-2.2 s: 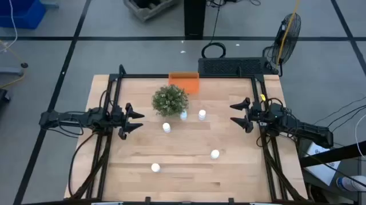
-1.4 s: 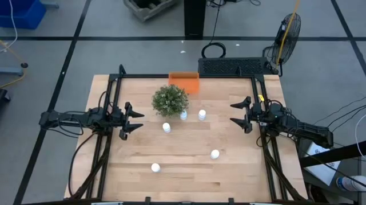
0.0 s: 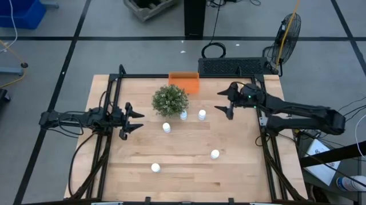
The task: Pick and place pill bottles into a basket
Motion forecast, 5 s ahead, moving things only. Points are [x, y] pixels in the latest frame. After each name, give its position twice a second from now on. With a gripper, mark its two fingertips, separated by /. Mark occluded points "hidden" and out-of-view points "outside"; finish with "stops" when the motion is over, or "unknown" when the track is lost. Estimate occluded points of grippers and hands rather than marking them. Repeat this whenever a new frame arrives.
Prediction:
robot's right gripper: [214, 105]/[217, 93] [212, 108]/[215, 97] [209, 113]/[212, 102] [207, 115]/[210, 106] [203, 117]/[206, 107] [202, 121]/[204, 111] [203, 120]/[205, 110] [201, 120]/[203, 109] [200, 121]/[203, 110] [198, 122]/[200, 112] [199, 122]/[201, 113]

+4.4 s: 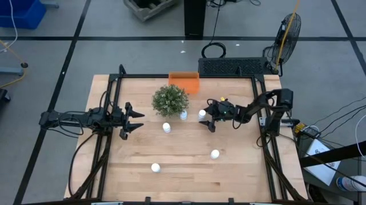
white pill bottle: [202, 115] [202, 115] [203, 115] [203, 115] [200, 118] [197, 122] [198, 125] [199, 126] [199, 125] [197, 124] [195, 124]
robot's left gripper: [145, 116]/[144, 125] [145, 117]/[144, 125] [145, 117]/[144, 125] [145, 117]/[143, 126] [151, 114]/[150, 123] [174, 118]/[172, 128] [190, 115]/[190, 124] [195, 118]/[194, 127] stops
robot's right gripper: [198, 122]/[200, 112] [199, 122]/[201, 112] [199, 120]/[200, 115] [201, 119]/[201, 114] [196, 122]/[196, 117] [196, 127]/[195, 122] [197, 131]/[196, 125] [197, 131]/[196, 125] [197, 130]/[196, 125] [193, 130]/[192, 124] [193, 131]/[191, 125]

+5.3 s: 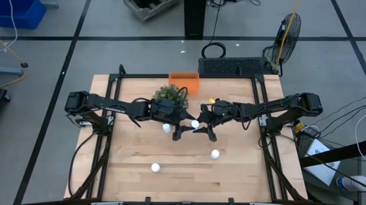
white pill bottle: [195, 125] [195, 125] [194, 125] [191, 126] [187, 126] [183, 129] [183, 128] [182, 127] [182, 126] [185, 114] [184, 101]
robot's left gripper: [196, 119]/[195, 129] [196, 121]/[196, 131] [195, 121]/[194, 130] [191, 120]/[190, 129] [188, 118]/[188, 128] [185, 121]/[184, 131] [185, 121]/[185, 131] [185, 120]/[185, 129] [185, 121]/[186, 127] [186, 108]/[187, 115] [183, 96]/[184, 102]
robot's right gripper: [193, 131]/[191, 125] [192, 131]/[191, 125] [192, 131]/[191, 125] [190, 132]/[189, 127] [186, 133]/[185, 127] [182, 136]/[181, 130] [183, 136]/[181, 130] [183, 134]/[181, 128] [184, 134]/[182, 126] [199, 136]/[197, 125] [202, 135]/[200, 124]

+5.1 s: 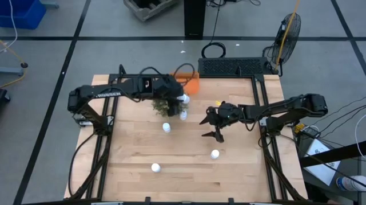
white pill bottle: [183, 99] [180, 77] [176, 68] [180, 67] [175, 67] [177, 70] [178, 77] [179, 79] stops
robot's left gripper: [182, 92]/[183, 99] [178, 70]/[180, 76] [174, 64]/[176, 70] [179, 61]/[181, 66] [175, 62]/[176, 67] [177, 66]/[178, 71] [178, 73]/[179, 78] stops
robot's right gripper: [202, 136]/[200, 125] [201, 136]/[199, 125] [198, 137]/[196, 126] [199, 140]/[196, 128] [201, 141]/[197, 130] [202, 142]/[198, 131] stops

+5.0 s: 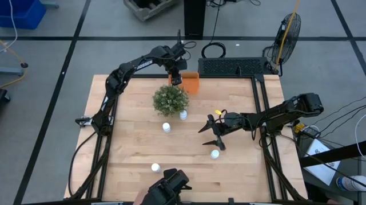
robot's left gripper: [178, 75]/[179, 79] [178, 77]/[179, 81] [178, 77]/[179, 82] [178, 76]/[179, 83] [177, 77]/[178, 84] [178, 73]/[179, 80] [175, 62]/[177, 70] [166, 83]/[168, 93] [157, 117]/[161, 127] [156, 124]/[160, 132] [157, 129]/[160, 136]

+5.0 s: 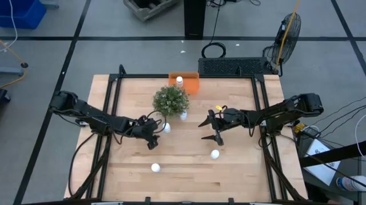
white pill bottle: [166, 128] [166, 128] [166, 128] [166, 128] [166, 128] [166, 128] [166, 128] [166, 128] [166, 128] [173, 129] [183, 131]
robot's left gripper: [157, 129]/[160, 136] [158, 126]/[160, 134] [158, 124]/[160, 132] [158, 126]/[160, 134] [159, 126]/[161, 136] [159, 124]/[162, 135] [162, 124]/[164, 136] [167, 125]/[170, 137] [168, 125]/[170, 135] [173, 130]/[174, 136] [185, 137]/[186, 143]

